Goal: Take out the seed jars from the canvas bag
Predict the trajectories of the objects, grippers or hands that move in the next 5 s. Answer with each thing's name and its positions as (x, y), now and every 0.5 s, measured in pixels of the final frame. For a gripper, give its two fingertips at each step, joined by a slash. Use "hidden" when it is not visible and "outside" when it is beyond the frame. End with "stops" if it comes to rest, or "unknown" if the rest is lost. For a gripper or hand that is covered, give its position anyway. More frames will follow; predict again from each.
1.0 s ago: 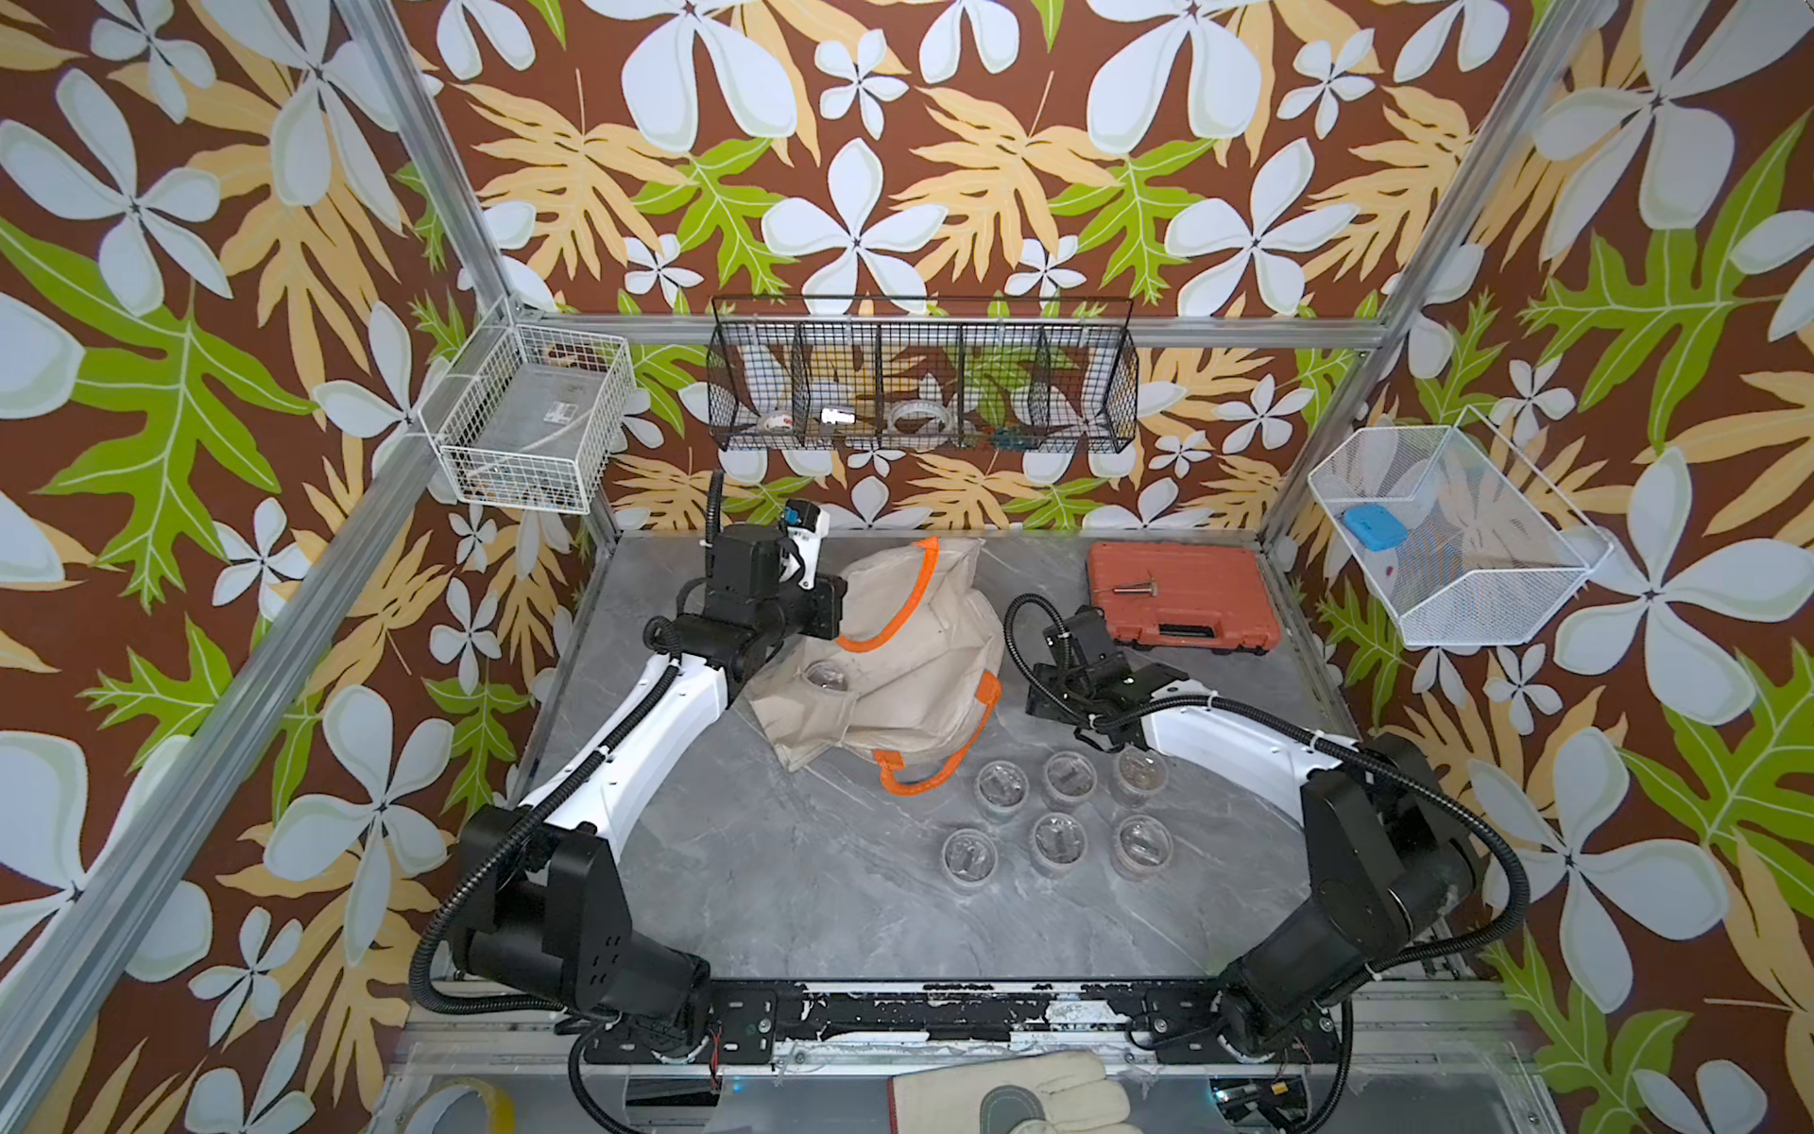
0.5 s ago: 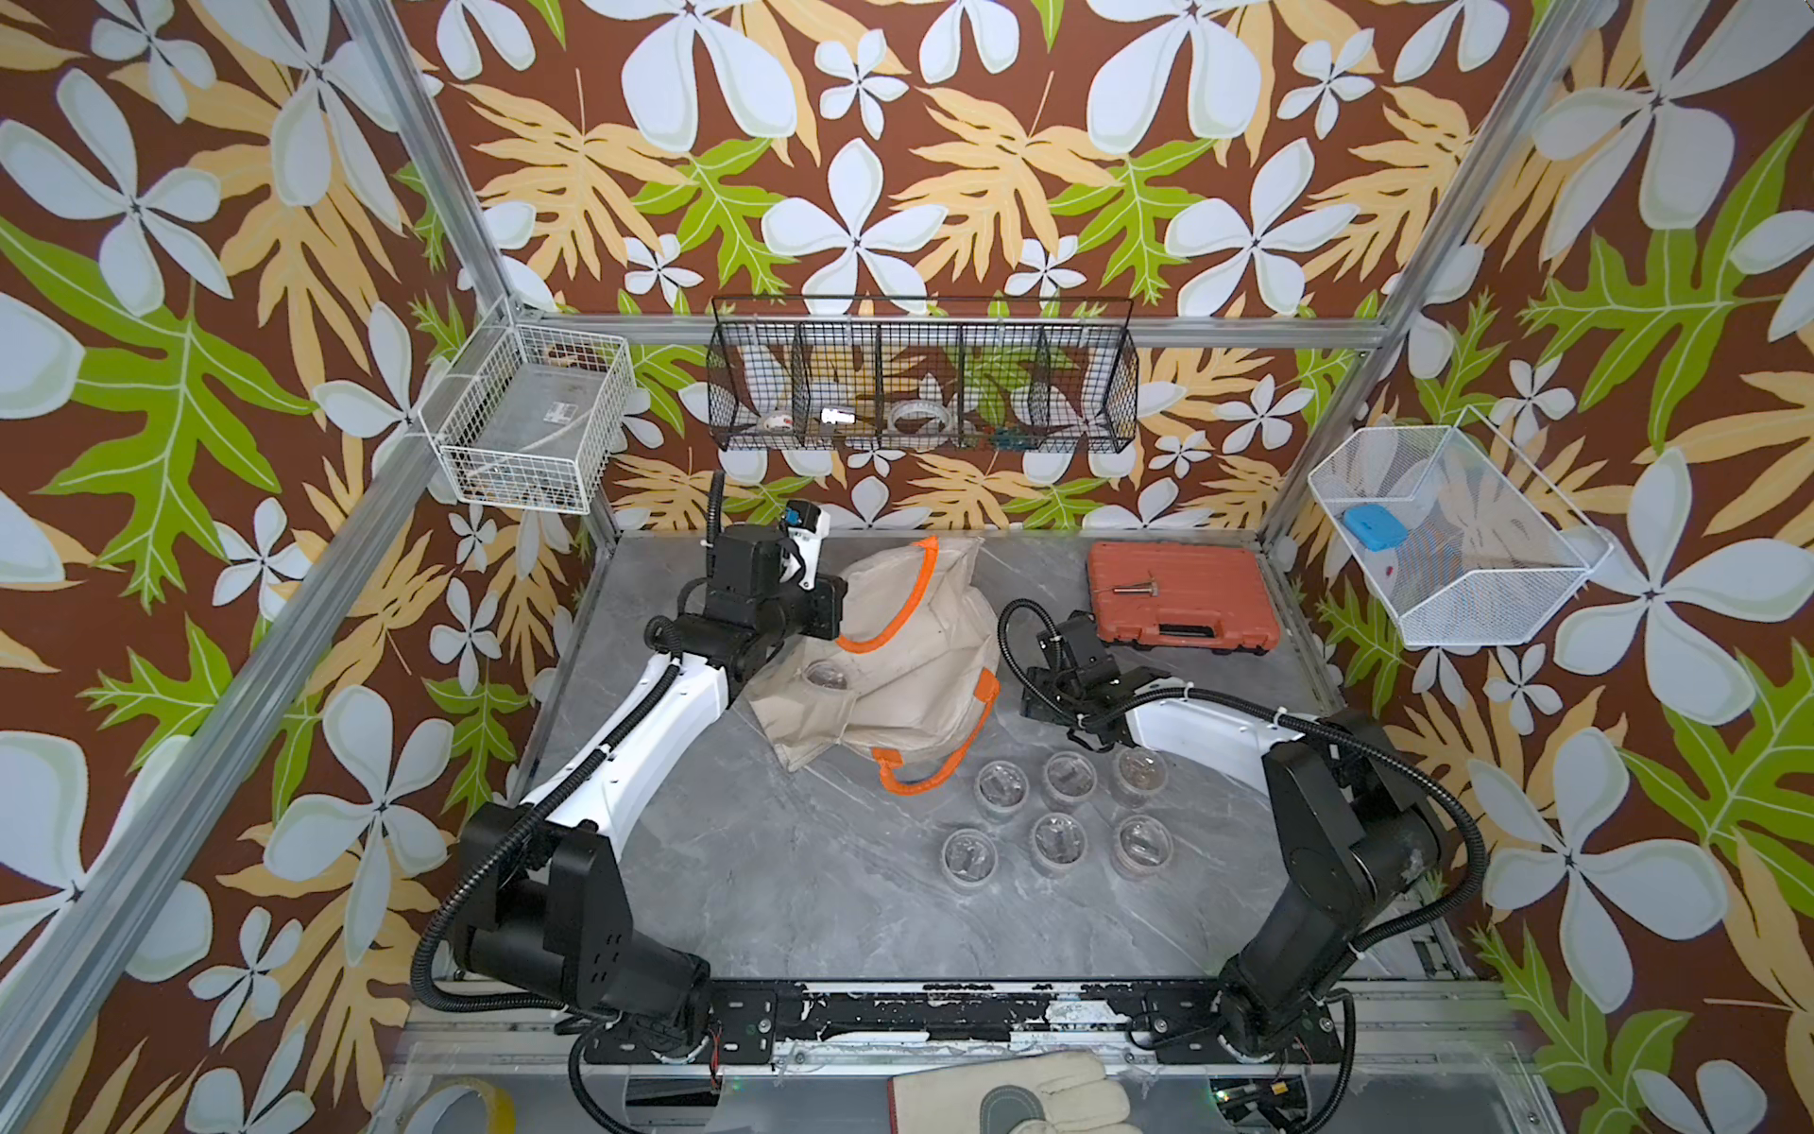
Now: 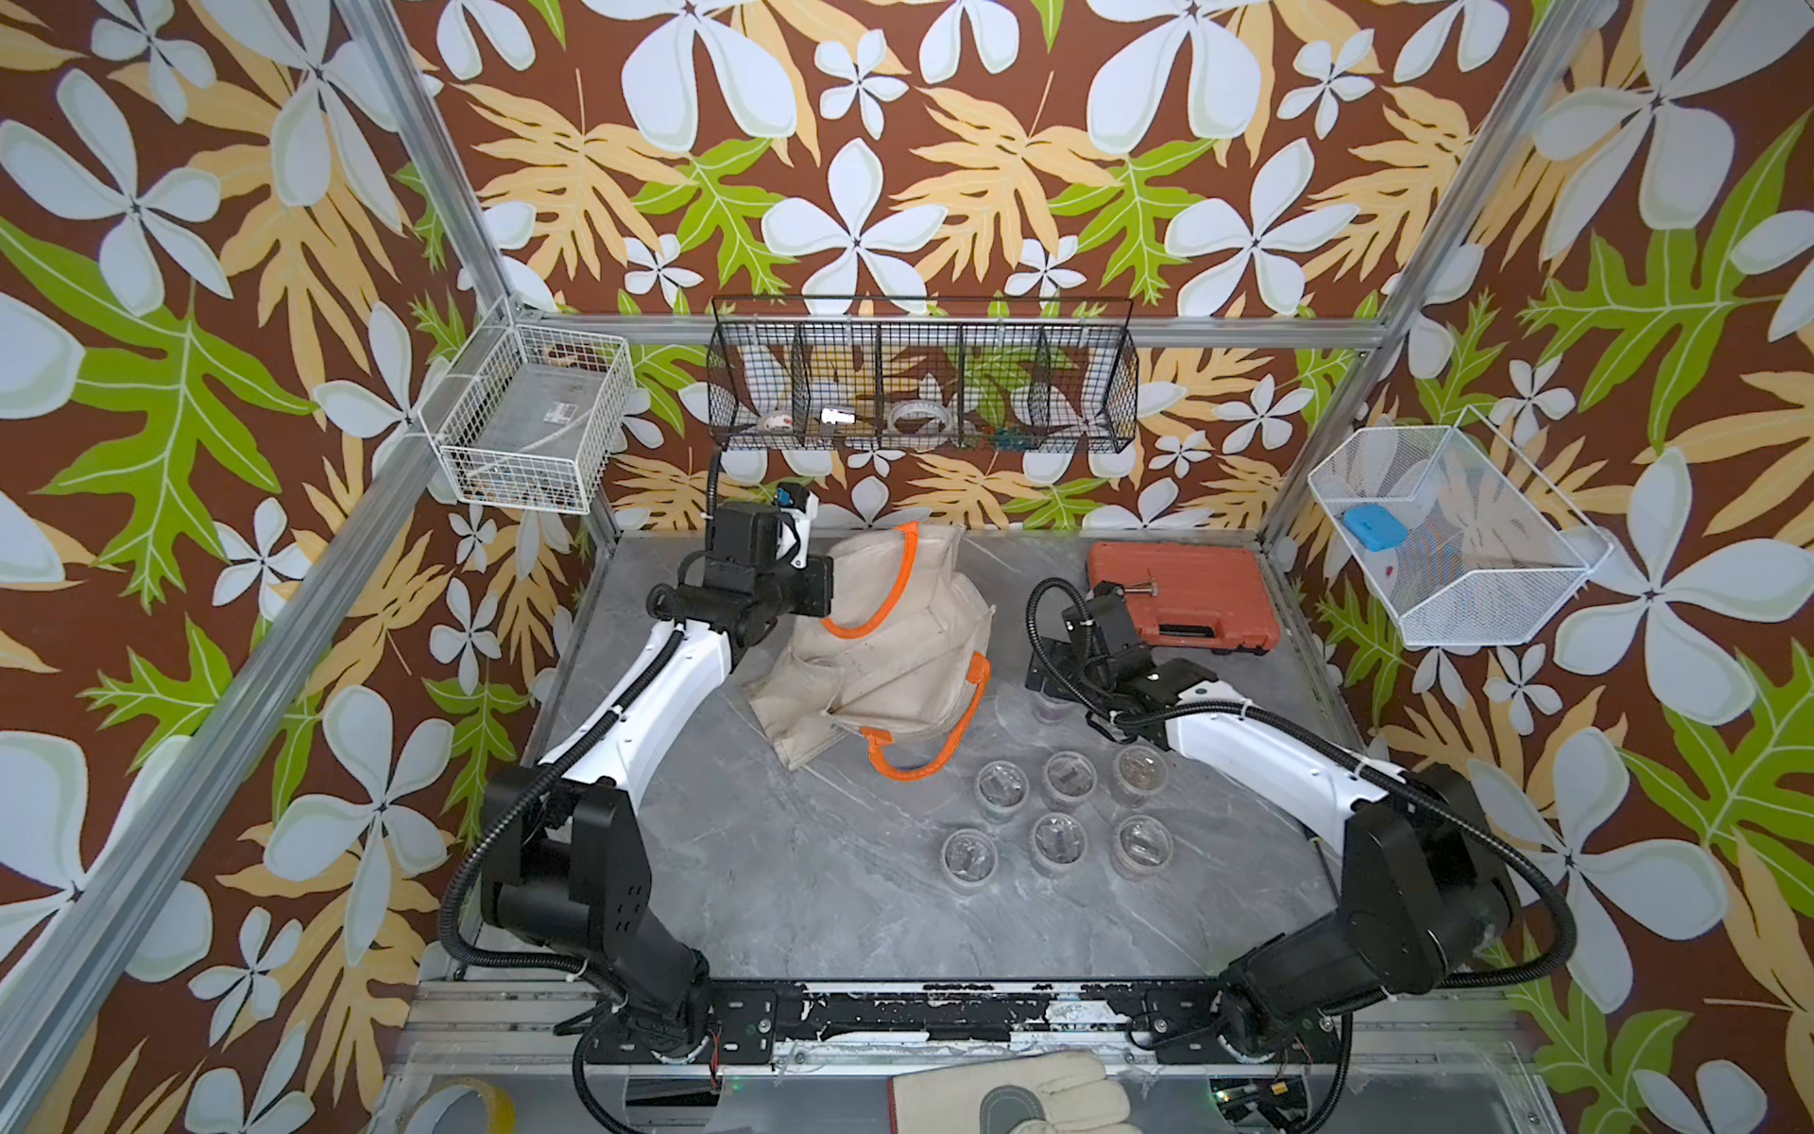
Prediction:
right gripper: (1032, 680)/(1077, 655) (1046, 658)/(1081, 627) (1002, 642)/(1032, 607) (900, 668)/(925, 627) (843, 686)/(866, 644) (828, 682)/(851, 643) (818, 678)/(842, 639) (808, 673)/(832, 635) stops

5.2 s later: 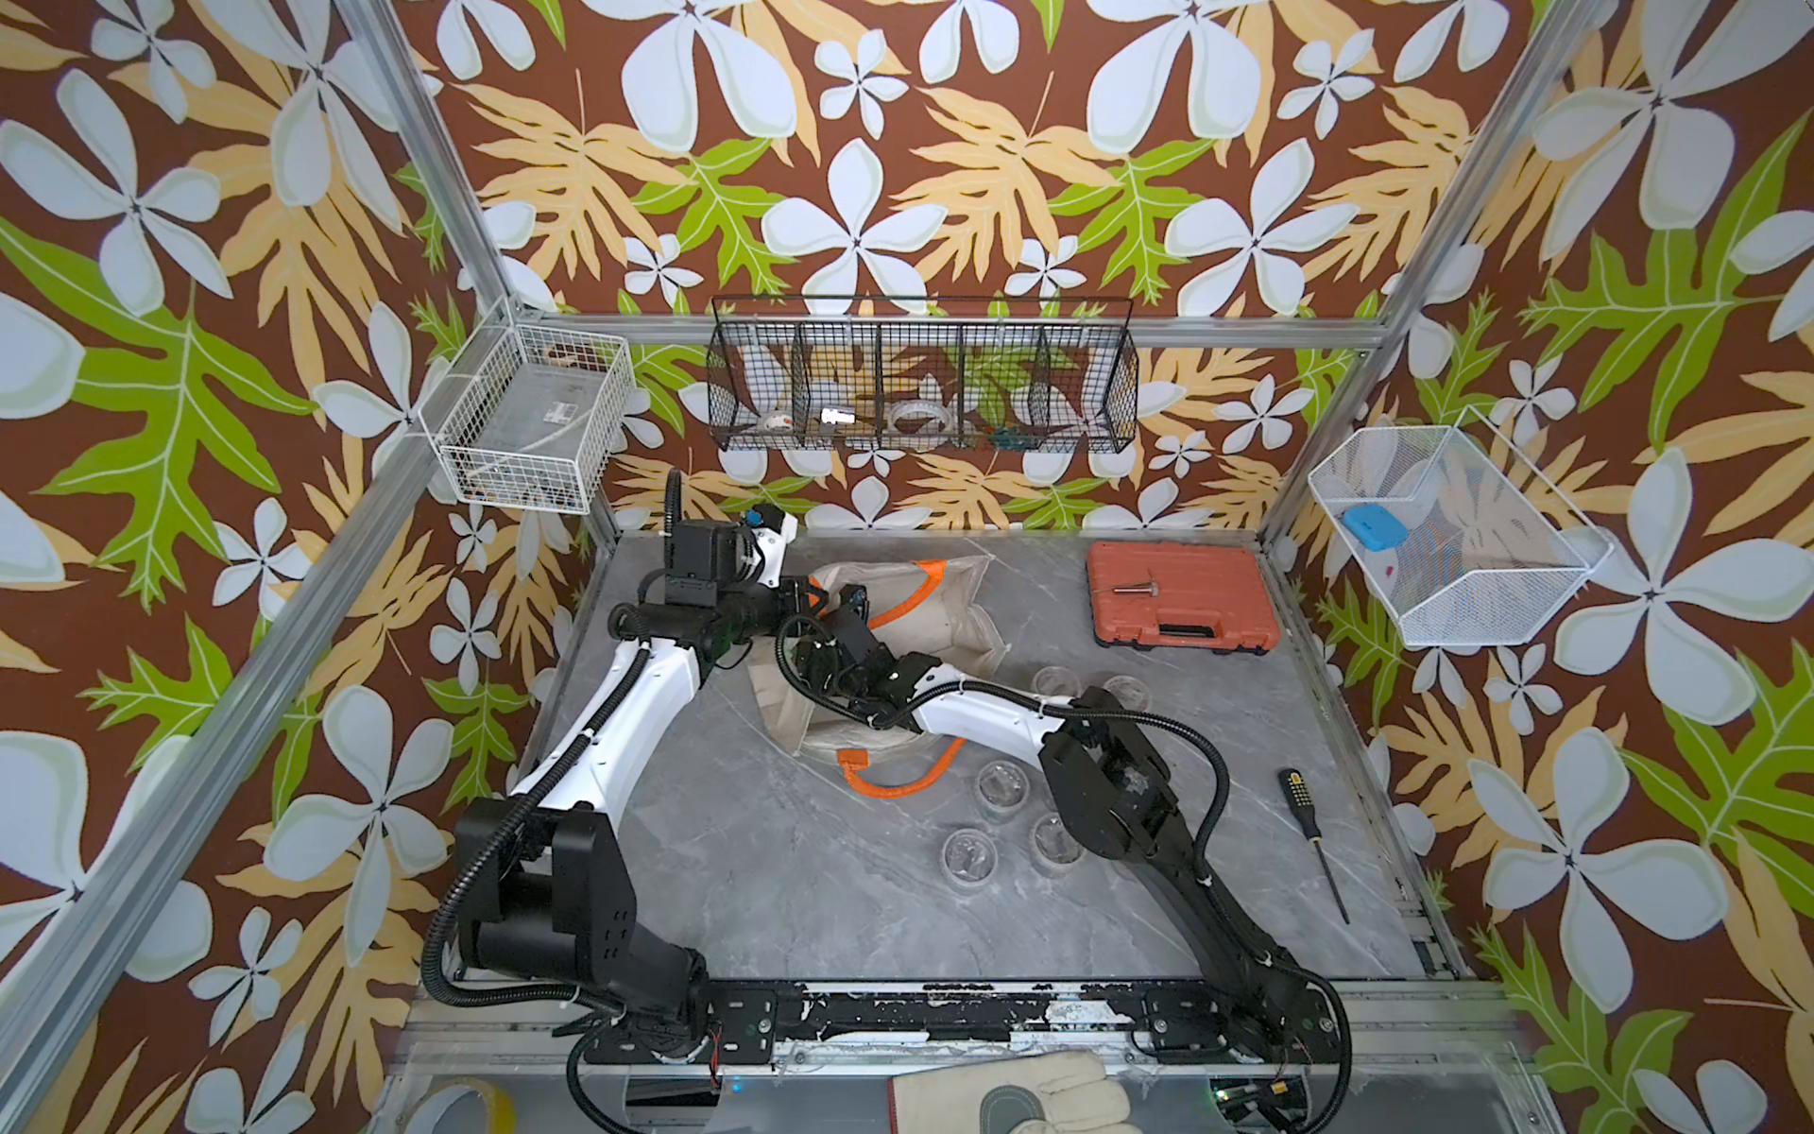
beige canvas bag with orange handles: (879, 666) (877, 661) (874, 655) (869, 644) (863, 631) stops
left gripper: (816, 601)/(813, 612) (818, 599)/(815, 611) (819, 595)/(816, 606) (809, 589)/(807, 599) (787, 588)/(787, 596) (773, 590)/(773, 598) (769, 590)/(769, 598) (769, 566)/(779, 582) (747, 553)/(762, 597) (711, 631)/(736, 689) (711, 667)/(740, 726)
right gripper: (802, 669)/(828, 635) (820, 664)/(845, 630) (876, 675)/(898, 638) (978, 701)/(997, 662) (1007, 707)/(1036, 676) (972, 712)/(1012, 688) (965, 708)/(1012, 682) (990, 690)/(1033, 659) (1101, 689)/(1140, 659) (1180, 721)/(1224, 692) (1171, 744)/(1205, 704)

